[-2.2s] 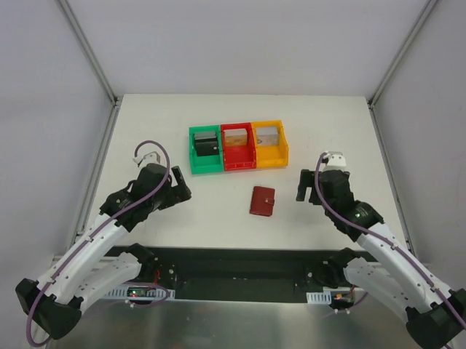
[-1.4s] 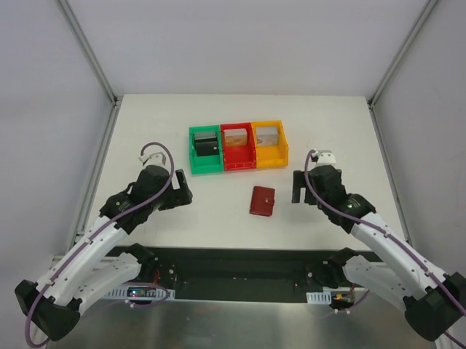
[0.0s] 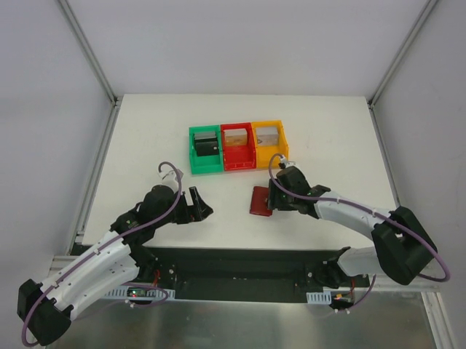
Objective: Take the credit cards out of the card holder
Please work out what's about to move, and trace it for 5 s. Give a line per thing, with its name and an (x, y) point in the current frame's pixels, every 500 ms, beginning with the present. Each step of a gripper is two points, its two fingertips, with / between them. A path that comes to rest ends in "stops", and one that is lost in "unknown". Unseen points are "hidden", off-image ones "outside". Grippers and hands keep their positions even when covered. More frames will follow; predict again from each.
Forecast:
red card holder: (262, 201) (261, 201) (260, 202) (260, 206) (261, 209) (259, 208) (258, 207) (257, 205) (256, 204) (255, 204) (252, 204)
robot's left gripper: (194, 211)/(212, 210) (195, 212)/(213, 211) (195, 212)/(213, 210) (206, 210)/(222, 209) (217, 215)/(231, 212) (236, 205)/(247, 203) (240, 206)/(250, 203) (244, 205)/(250, 204) (244, 208)/(253, 207) (247, 204)/(251, 203) (248, 204)/(251, 204)
robot's right gripper: (267, 204)/(279, 204) (266, 208)/(273, 209) (267, 207)/(267, 207) (269, 207)/(269, 207) (273, 216)/(274, 216) (269, 213)/(274, 214) (263, 211)/(269, 212) (258, 209)/(270, 210) (264, 204)/(275, 206) (261, 206)/(269, 207) (257, 207)/(263, 209)

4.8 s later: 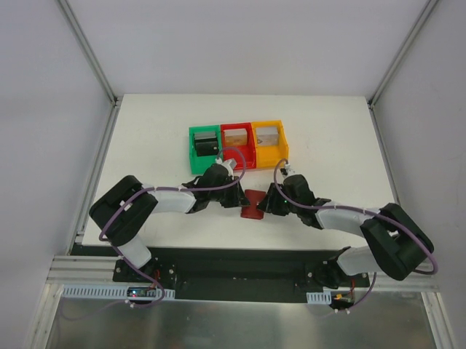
red card holder: (253, 204) (251, 205) (250, 205) (250, 206) (251, 209) (251, 214) (252, 217) (250, 215) (247, 212) (245, 211) (244, 209)
robot's left gripper: (248, 204)/(251, 203) (241, 202)/(251, 201) (234, 205)/(245, 205) (241, 209)/(245, 208) (241, 210)/(246, 210) (235, 211)/(246, 211) (238, 216)/(248, 215) (240, 216)/(249, 215) (236, 214)/(244, 214) (239, 213)/(243, 213) (240, 213)/(241, 213)
robot's right gripper: (258, 207)/(264, 208) (256, 207)/(263, 209) (255, 207)/(263, 209) (253, 210)/(260, 211) (259, 211)/(259, 211) (260, 218)/(260, 218) (261, 219)/(261, 219) (259, 218)/(259, 218) (256, 215)/(256, 215) (253, 215)/(253, 215) (251, 208)/(260, 209)

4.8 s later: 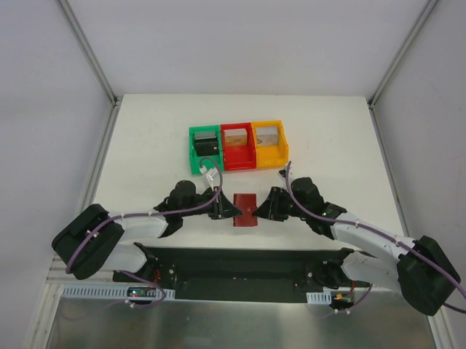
red card holder: (245, 210) (242, 208) (239, 207) (238, 205) (237, 205) (235, 206) (234, 206) (237, 204) (234, 198) (237, 202) (239, 204)
robot's left gripper: (241, 212)/(242, 212) (238, 207)/(239, 207) (235, 208)/(236, 208) (236, 206)/(237, 206) (235, 207)/(236, 207) (234, 208)/(235, 209) (232, 208)/(233, 208) (233, 206)/(234, 206) (230, 200)/(231, 200) (233, 205)/(233, 205) (233, 207)/(233, 207)
robot's right gripper: (253, 213)/(255, 214) (251, 203)/(262, 202) (247, 203)/(257, 202) (242, 204)/(252, 203) (239, 202)/(248, 201) (240, 204)/(246, 203) (240, 204)/(240, 204) (251, 208)/(251, 208) (260, 204)/(270, 203) (253, 196)/(263, 194) (252, 200)/(260, 198)

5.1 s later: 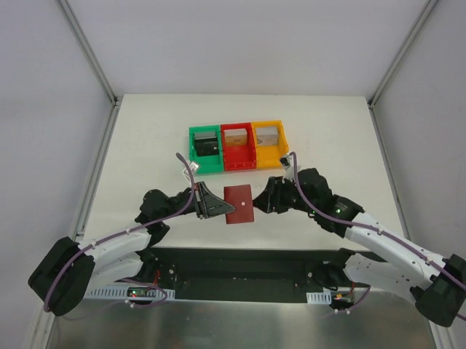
red card holder: (239, 204) (239, 205) (239, 206) (239, 206) (239, 205) (240, 208) (252, 207) (259, 211) (259, 209) (255, 211) (252, 216)
robot's left gripper: (234, 206)/(234, 206) (235, 209)/(235, 209) (234, 208)/(234, 208) (234, 207)/(233, 207) (234, 206)/(233, 206) (236, 206)/(233, 205) (238, 206)/(236, 204) (244, 206)/(244, 202) (244, 208)/(244, 204) (240, 217)/(241, 211) (239, 214)/(241, 208)
robot's right gripper: (252, 202)/(260, 200) (251, 199)/(259, 197) (254, 197)/(261, 195) (250, 198)/(257, 196) (245, 198)/(247, 197) (245, 201)/(245, 201) (258, 198)/(258, 198) (265, 200)/(265, 200) (268, 199)/(268, 199) (267, 201)/(267, 201) (265, 204)/(265, 204)

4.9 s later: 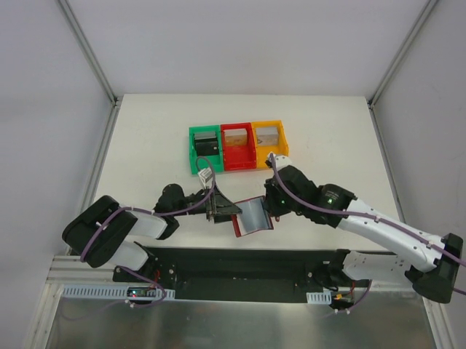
red card holder: (252, 216) (254, 217) (249, 216) (245, 215) (240, 214) (241, 213) stops
robot's left gripper: (239, 215)/(241, 209) (244, 210)/(245, 206) (245, 207)/(247, 207) (240, 209)/(247, 208) (237, 204)/(246, 204) (236, 205)/(245, 206) (234, 211)/(238, 211) (235, 212)/(235, 212) (230, 219)/(230, 219) (231, 211)/(232, 211) (230, 207)/(235, 208)
robot's right gripper: (264, 205)/(264, 205) (258, 208)/(258, 208) (256, 205)/(256, 205) (256, 204)/(256, 204) (252, 203)/(252, 203) (253, 202)/(253, 202) (255, 206)/(255, 206) (256, 207)/(256, 207) (261, 207)/(268, 206) (250, 210)/(255, 208) (248, 209)/(253, 208)

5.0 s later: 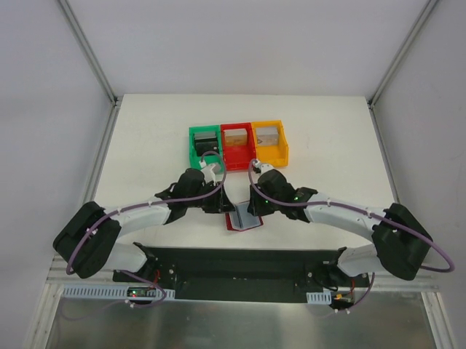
robot's left gripper: (230, 208)/(235, 208) (214, 208)/(226, 208) (216, 215)/(226, 216) (228, 218)/(235, 219) (223, 223)/(227, 223) (225, 218)/(229, 218) (222, 214)/(227, 214) (223, 215)/(227, 216) (223, 218)/(227, 218) (226, 217)/(229, 217) (227, 216)/(230, 216)
robot's right gripper: (249, 210)/(253, 208) (249, 210)/(253, 209) (249, 204)/(254, 203) (245, 203)/(250, 202) (251, 207)/(255, 206) (257, 211)/(262, 211) (245, 206)/(251, 205) (234, 210)/(243, 209) (235, 211)/(243, 211) stops

